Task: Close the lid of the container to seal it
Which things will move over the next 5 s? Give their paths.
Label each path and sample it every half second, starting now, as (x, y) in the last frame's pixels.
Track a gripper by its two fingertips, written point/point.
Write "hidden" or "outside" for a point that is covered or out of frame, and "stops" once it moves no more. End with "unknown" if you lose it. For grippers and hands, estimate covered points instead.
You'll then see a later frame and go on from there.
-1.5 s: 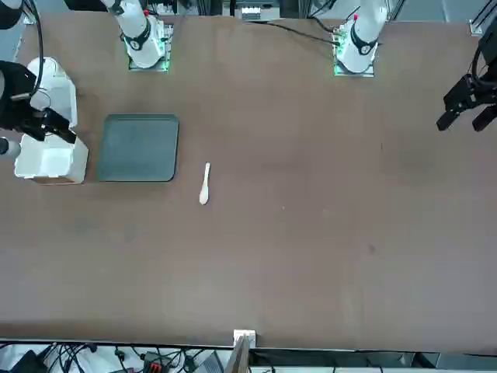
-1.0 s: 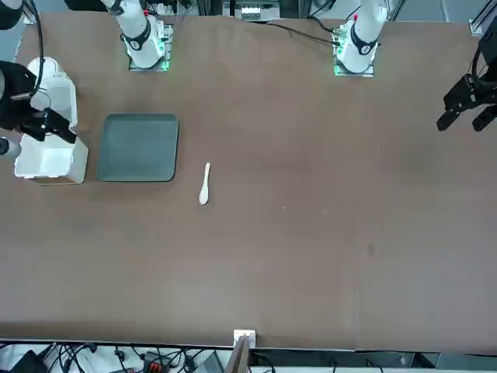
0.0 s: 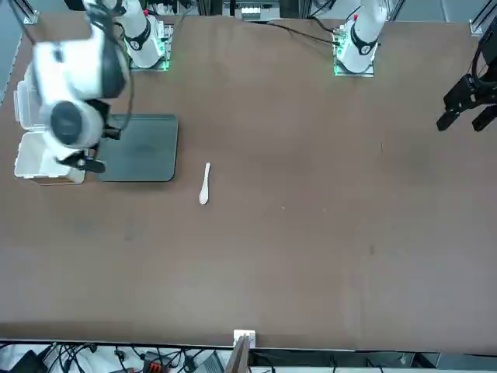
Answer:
translucent white hinged container lid: (46, 104) (46, 104) (46, 104) (46, 104) (45, 104) (42, 103) (41, 102) (42, 102) (43, 103) (40, 124) (37, 146)
left gripper: (119, 136)/(98, 134) (115, 124)/(99, 121) (111, 112)/(100, 108) (105, 102)/(97, 97) (88, 100)/(81, 95) (80, 97)/(73, 91) (77, 100)/(70, 94) (76, 102)/(70, 97) (76, 103)/(70, 98) (64, 109)/(56, 103) (51, 114)/(43, 108)

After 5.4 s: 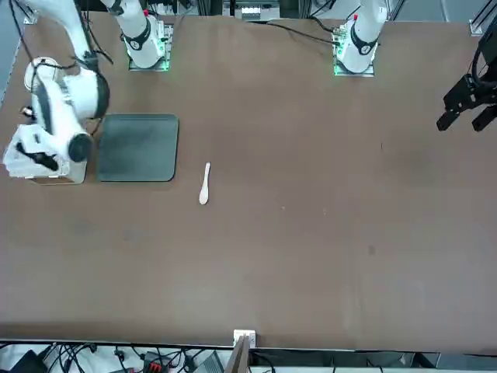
left gripper: (32, 116)/(22, 111) (30, 129)/(14, 127) (18, 138)/(8, 135) (26, 151)/(17, 150) (33, 159)/(25, 159) (37, 162)/(30, 162) (39, 164)/(31, 164) (37, 161)/(28, 161) (28, 151)/(18, 152) (19, 140)/(8, 142) (31, 122)/(7, 121)

